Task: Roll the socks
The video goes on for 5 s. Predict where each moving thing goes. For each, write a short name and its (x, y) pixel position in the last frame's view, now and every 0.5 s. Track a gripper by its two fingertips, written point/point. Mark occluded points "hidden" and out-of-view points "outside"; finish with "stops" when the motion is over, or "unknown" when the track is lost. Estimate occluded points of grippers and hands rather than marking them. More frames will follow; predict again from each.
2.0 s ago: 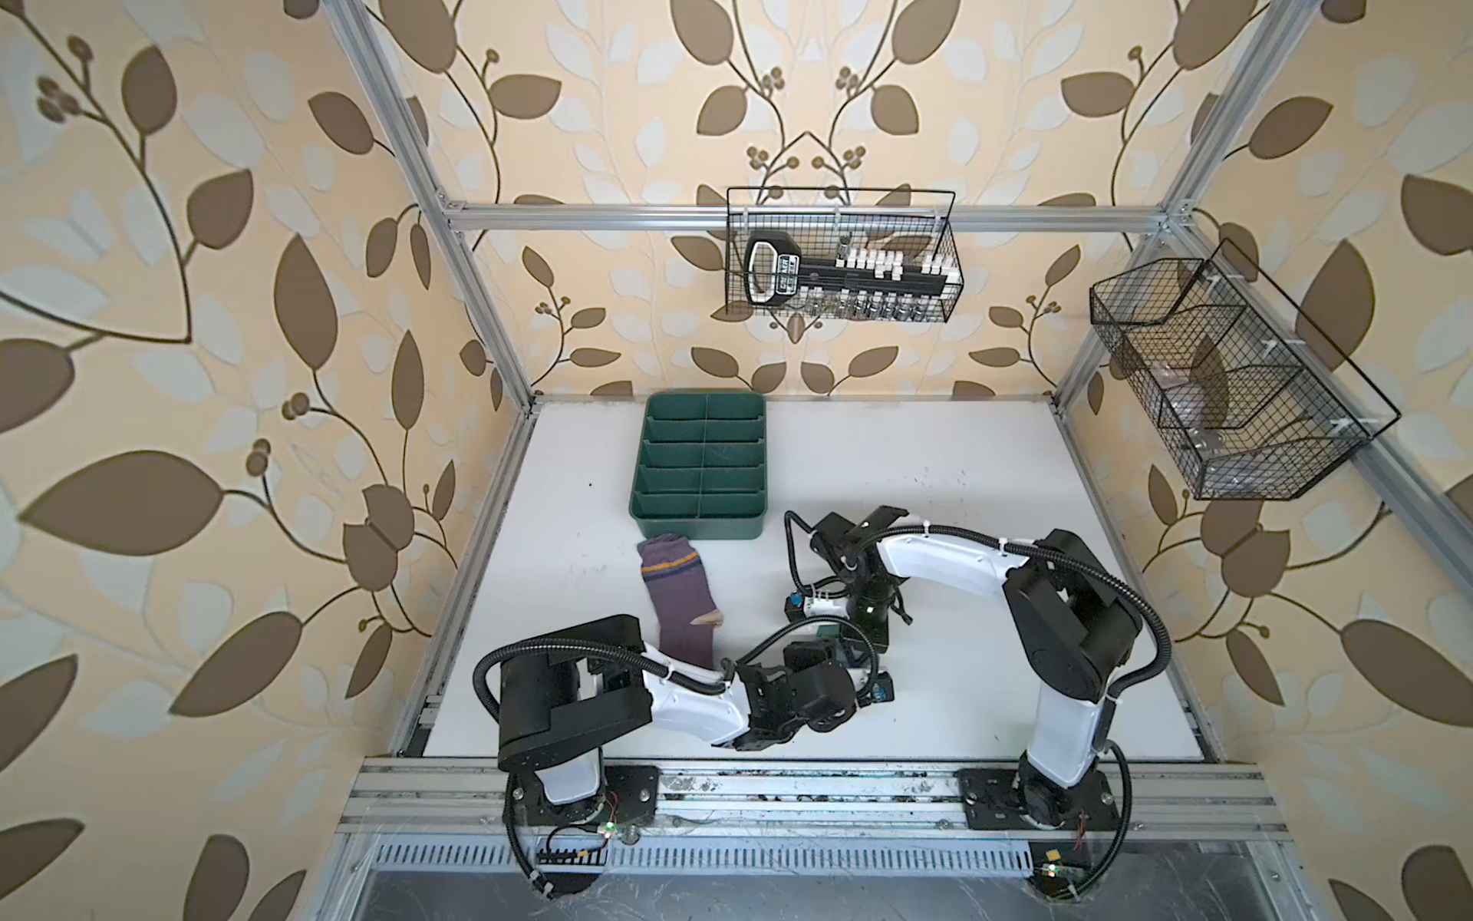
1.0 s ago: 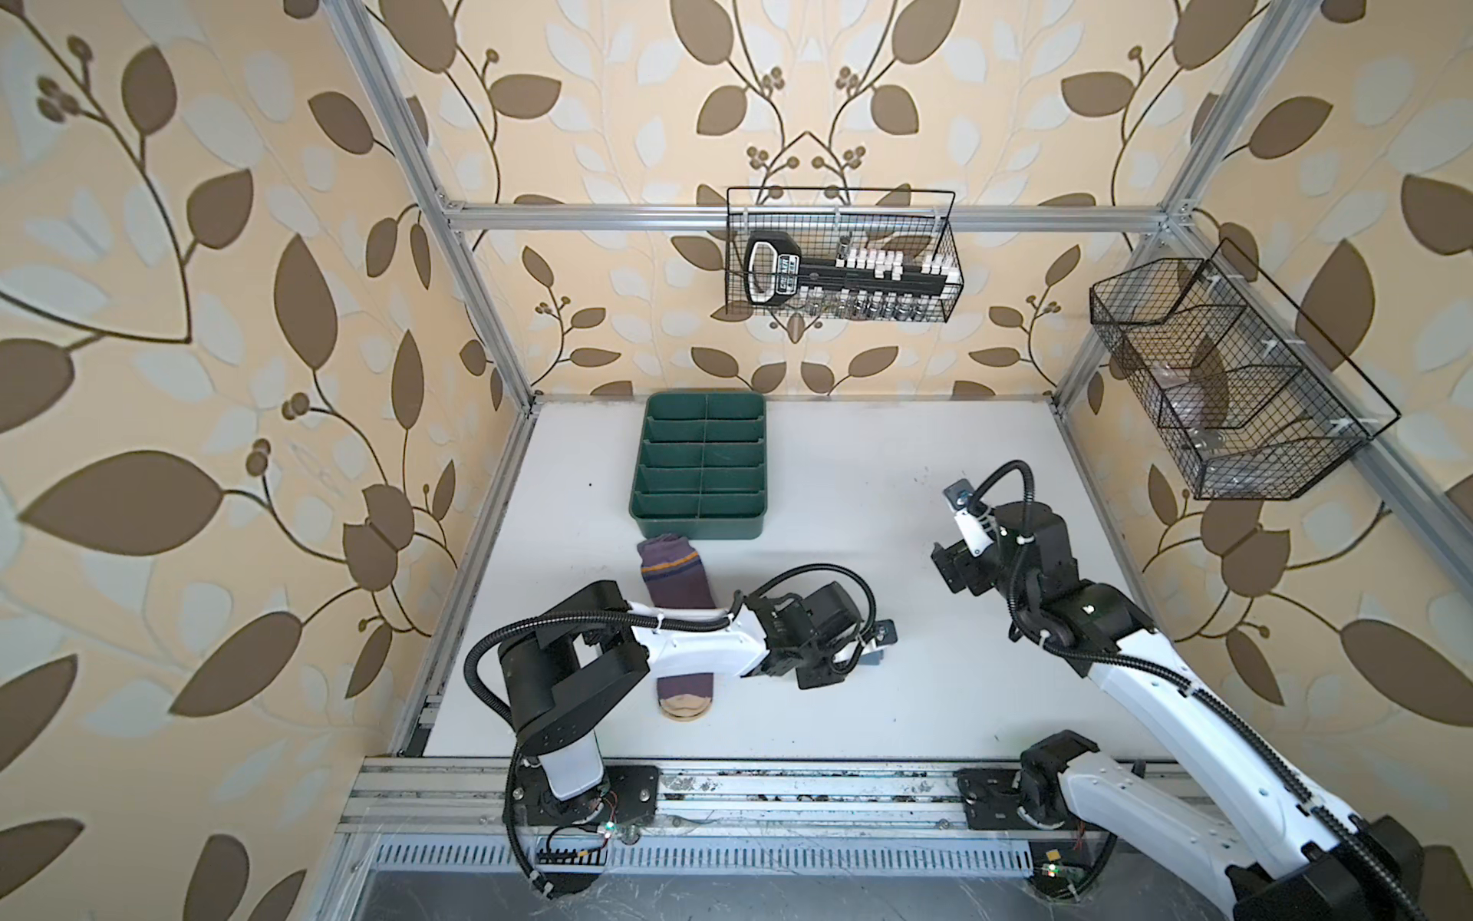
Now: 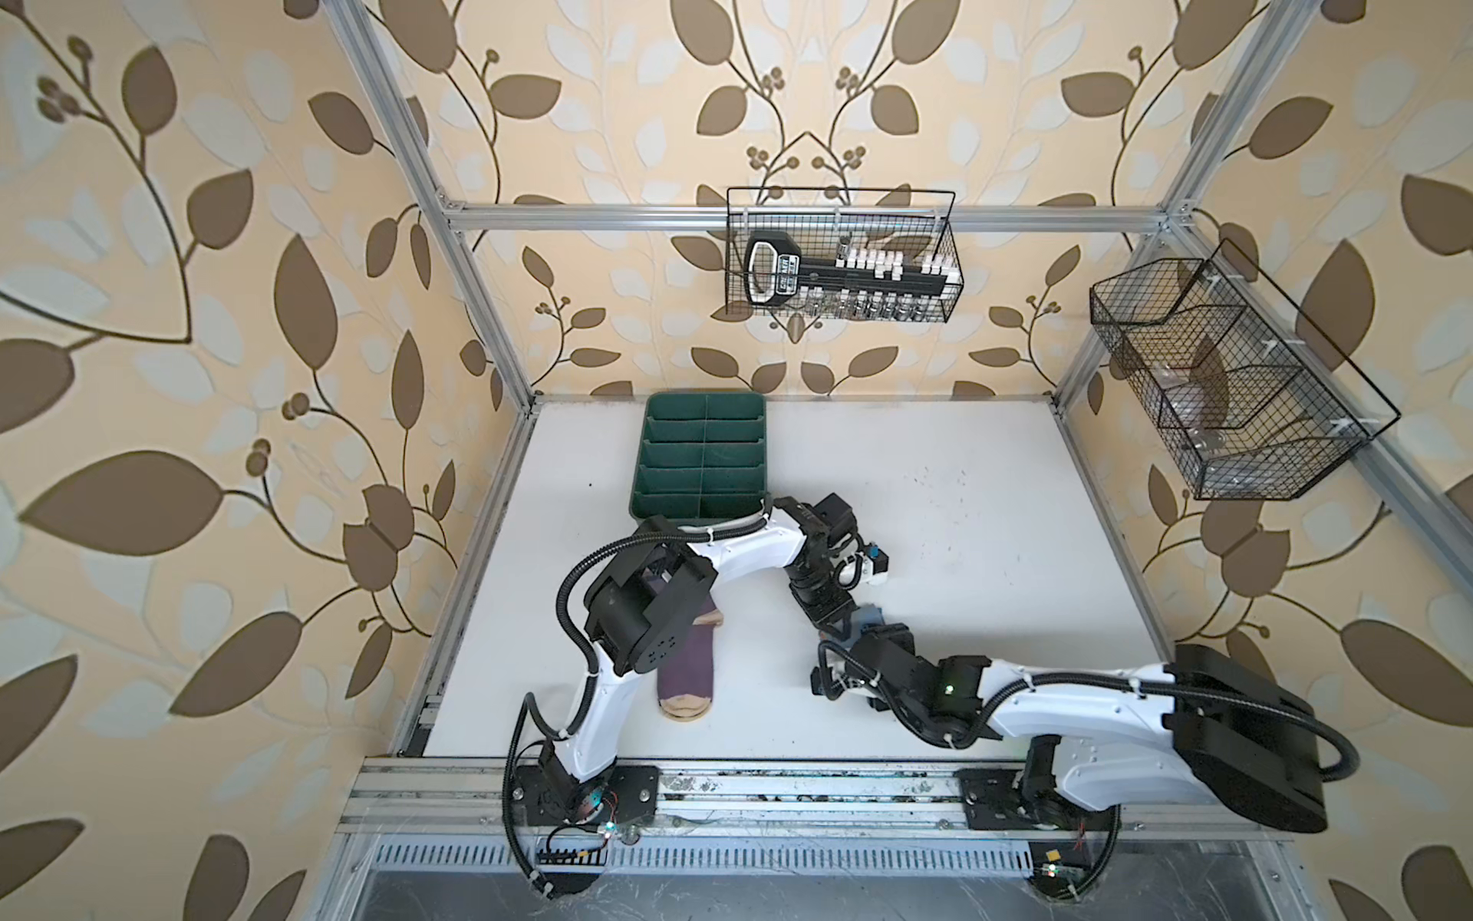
blue-grey sock roll: (856, 624) (854, 626) (835, 652) (835, 647) (852, 640) (848, 640) (853, 644) (843, 621) (838, 612) hidden hidden
robot's left gripper: (841, 634)/(843, 638) (836, 630)/(843, 639) (768, 533)/(801, 581) (712, 546)/(725, 611) (809, 636)/(799, 688) (820, 621)/(821, 653) (824, 641)/(824, 650) (817, 619)/(820, 627) (817, 618)/(821, 625) (816, 619)/(821, 625) (794, 599)/(814, 628)
robot's right gripper: (872, 666)/(868, 626) (858, 634)/(858, 631) (851, 664)/(851, 658) (844, 658)/(845, 652) (843, 649)/(843, 644) (841, 650)/(842, 645) (852, 641)/(855, 616) (905, 555)/(922, 529) (851, 650)/(847, 617) (836, 623)/(834, 603) (832, 624)/(832, 620)

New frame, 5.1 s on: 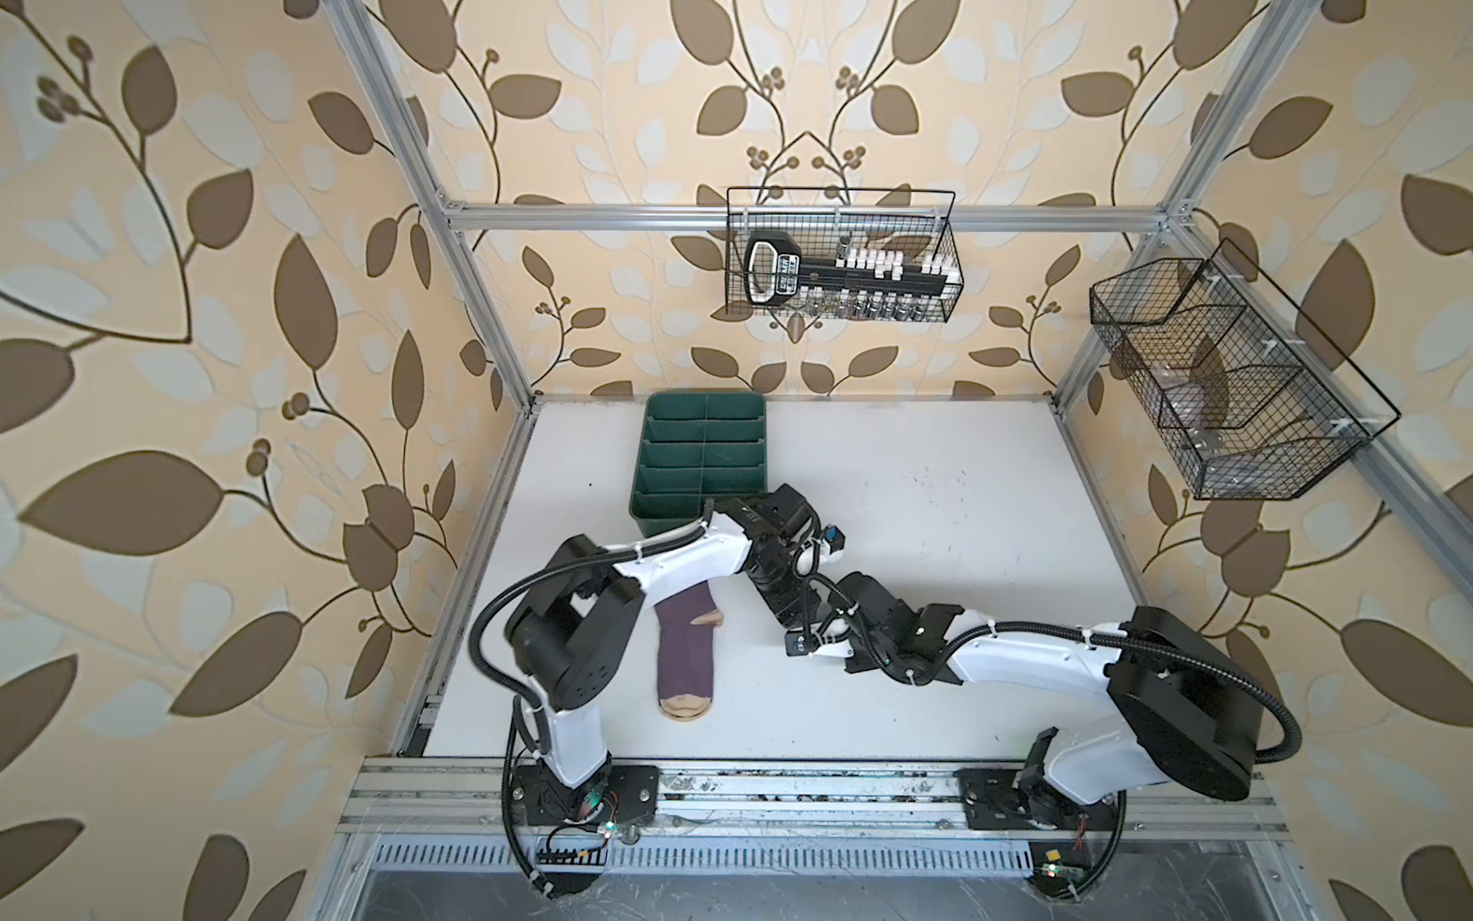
blue-grey sock roll: hidden (851, 611) (833, 569) (828, 566) (825, 547) (828, 501) (854, 505) (858, 517) hidden hidden hidden
green divided tray: (700, 463) (700, 463) (700, 463) (701, 462) (709, 459) (794, 486) (828, 498) stops
robot's left gripper: (788, 587)/(811, 620) (623, 462)/(688, 475) (622, 491)/(666, 487) (626, 476)/(655, 473) (649, 482)/(652, 482) (732, 495)/(734, 495) (758, 514)/(772, 513) (735, 470)/(779, 469) (683, 473)/(735, 476) (660, 492)/(715, 497) (665, 505)/(718, 511)
robot's right gripper: (835, 627)/(835, 623) (865, 611)/(866, 607) (855, 573)/(856, 570) (851, 578)/(851, 574) (844, 562)/(845, 559) (847, 497)/(848, 493) (886, 516)/(886, 512) (891, 510)/(891, 507) (864, 522)/(864, 518) (862, 533)/(861, 530) (859, 540)/(858, 523)

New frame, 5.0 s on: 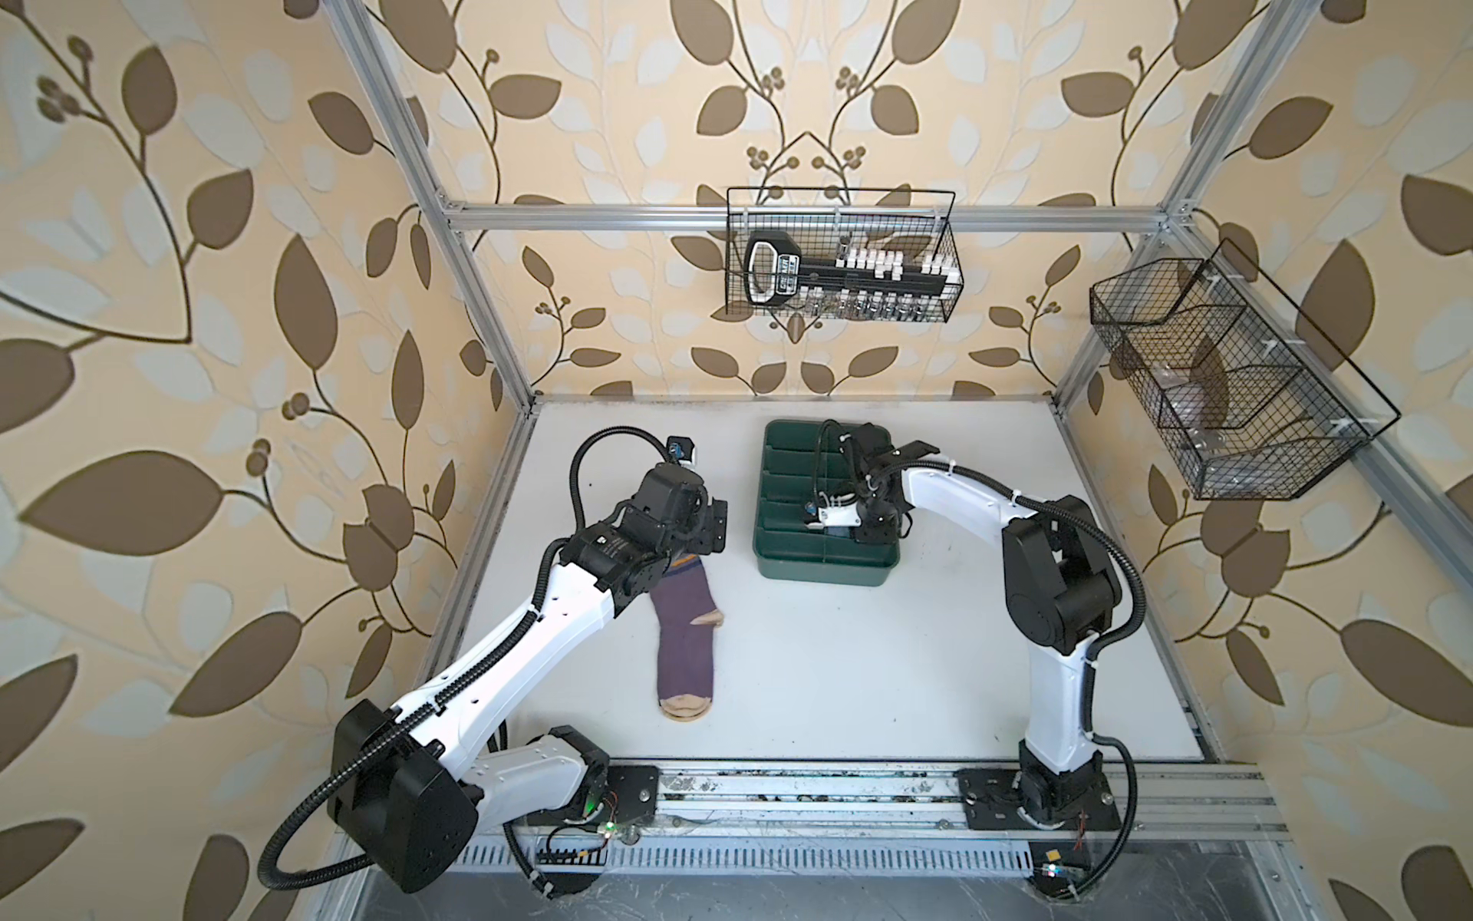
blue-grey sock roll: hidden (854, 530) (854, 530) (854, 530) (854, 530) (856, 504) (937, 516) (990, 550) hidden (1001, 557) (1001, 557)
green divided tray: (826, 500) (826, 502) (826, 502) (826, 502) (826, 502) (824, 488) (907, 493) (958, 521) (969, 527) stops
robot's left gripper: (665, 505)/(718, 511) (651, 514)/(708, 520) (584, 551)/(640, 535) (690, 577)/(733, 556) (747, 516)/(775, 507) (763, 509)/(765, 509) (846, 512)/(849, 512) (897, 538)/(906, 537) (840, 478)/(904, 476) (625, 552)/(690, 533) (561, 610)/(625, 576)
robot's right gripper: (859, 540)/(858, 523) (869, 515)/(869, 456) (909, 489)/(958, 454) (930, 553)/(968, 551) (901, 585)/(948, 587) (909, 581)/(956, 580) (964, 514)/(1020, 530) (989, 503)/(1050, 522) (985, 505)/(1052, 520) (809, 567)/(864, 534) (694, 573)/(731, 530)

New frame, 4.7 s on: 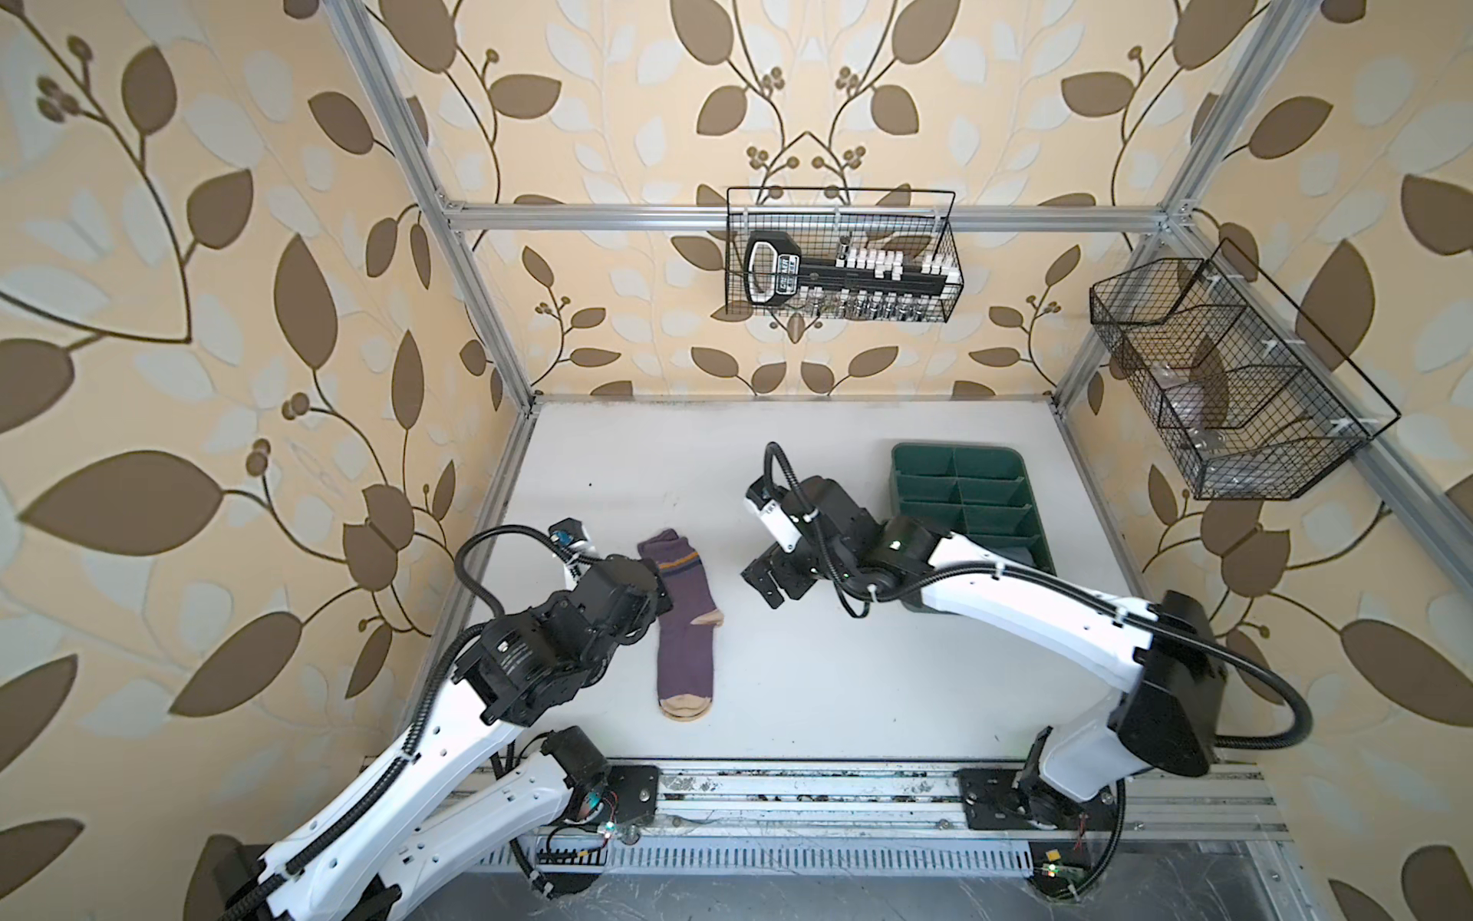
purple sock: (681, 622) (681, 622) (703, 618) (726, 613) (743, 612) (745, 617) (745, 618) (760, 619) (801, 618) (824, 609) (801, 591)
robot's left gripper: (591, 597)/(654, 569) (563, 615)/(627, 583) (572, 640)/(632, 605) (586, 643)/(643, 605) (661, 662)/(705, 620) (668, 643)/(705, 599) (656, 648)/(690, 602) (658, 628)/(697, 586) (739, 556)/(782, 530) (777, 528)/(825, 515) (736, 482)/(791, 469)
robot's right gripper: (746, 574)/(790, 532) (676, 568)/(712, 526) (674, 569)/(713, 531) (760, 564)/(808, 542) (787, 603)/(840, 589) (770, 575)/(821, 549) (743, 607)/(783, 582) (764, 629)/(806, 608) (819, 614)/(865, 600) (849, 629)/(897, 617) (835, 645)/(882, 628)

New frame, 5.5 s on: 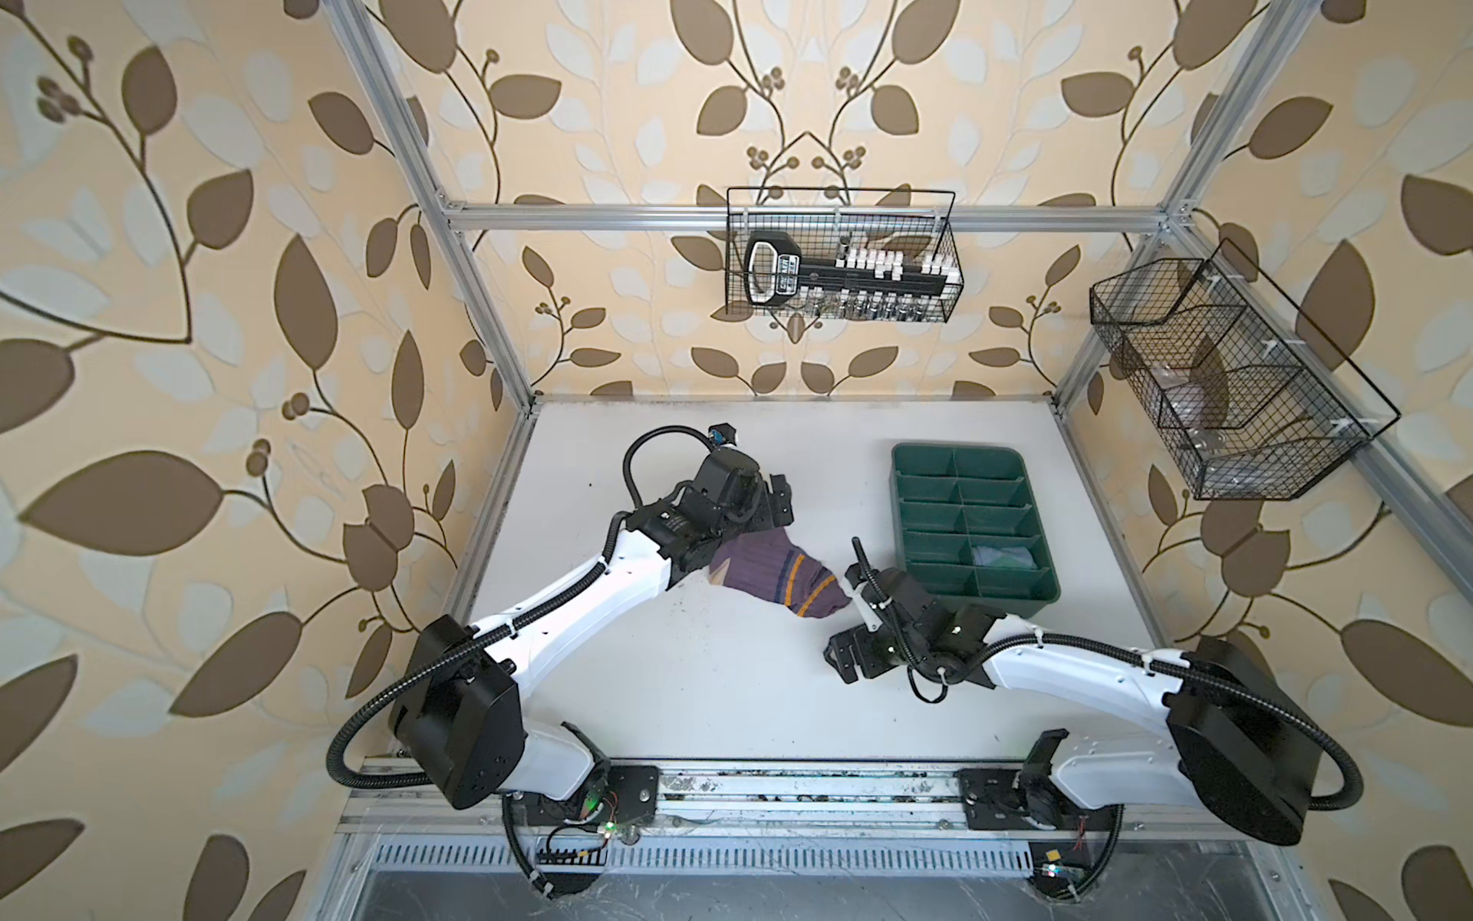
robot's left gripper: (731, 498)/(787, 490) (742, 488)/(798, 482) (782, 506)/(821, 509) (736, 504)/(785, 516) (523, 560)/(588, 535) (558, 558)/(612, 544) (561, 547)/(616, 534) stops
robot's right gripper: (827, 655)/(875, 633) (836, 611)/(886, 597) (858, 583)/(902, 565) (874, 570)/(921, 551) (995, 545)/(1061, 571) (1009, 556)/(1073, 584) (994, 537)/(1057, 555) (973, 533)/(1034, 541) stops

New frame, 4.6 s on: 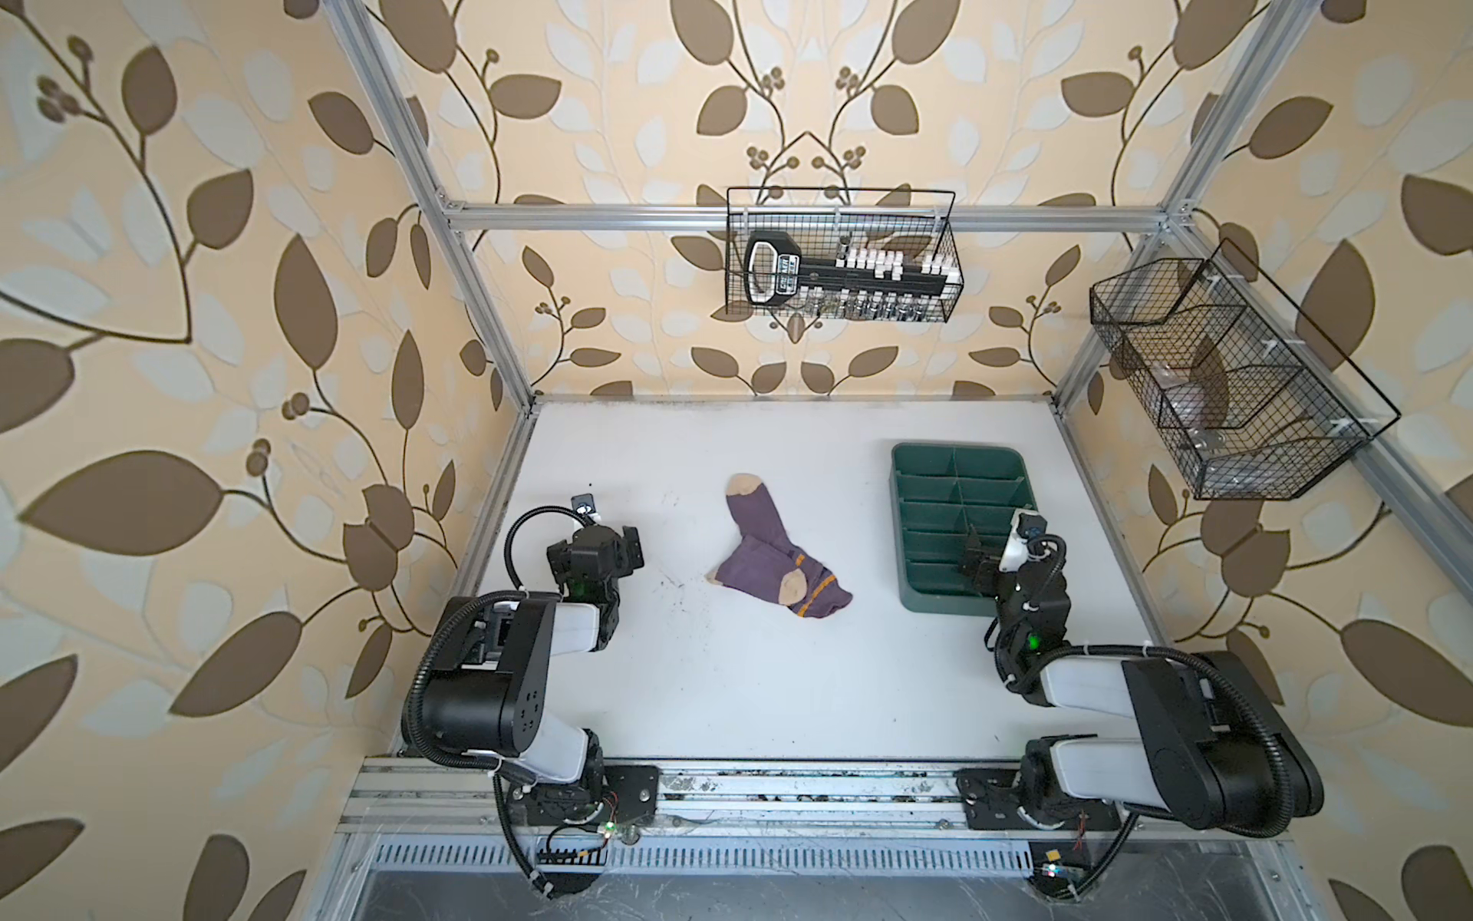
robot's left gripper: (567, 543)/(622, 531) (563, 526)/(620, 514) (551, 500)/(606, 467) (683, 593)/(734, 583) (691, 606)/(742, 596) (685, 601)/(739, 591) (688, 541)/(746, 527) (699, 507)/(735, 496) (721, 488)/(750, 480) (701, 497)/(727, 487) (696, 502)/(723, 491)
robot's right gripper: (973, 530)/(1034, 539) (973, 507)/(1035, 513) (923, 458)/(970, 460) (840, 562)/(873, 559) (815, 566)/(844, 568) (806, 563)/(826, 566) (815, 567)/(818, 568) (816, 567)/(817, 568) (816, 567)/(817, 568) (828, 566)/(829, 566) (843, 571)/(845, 571)

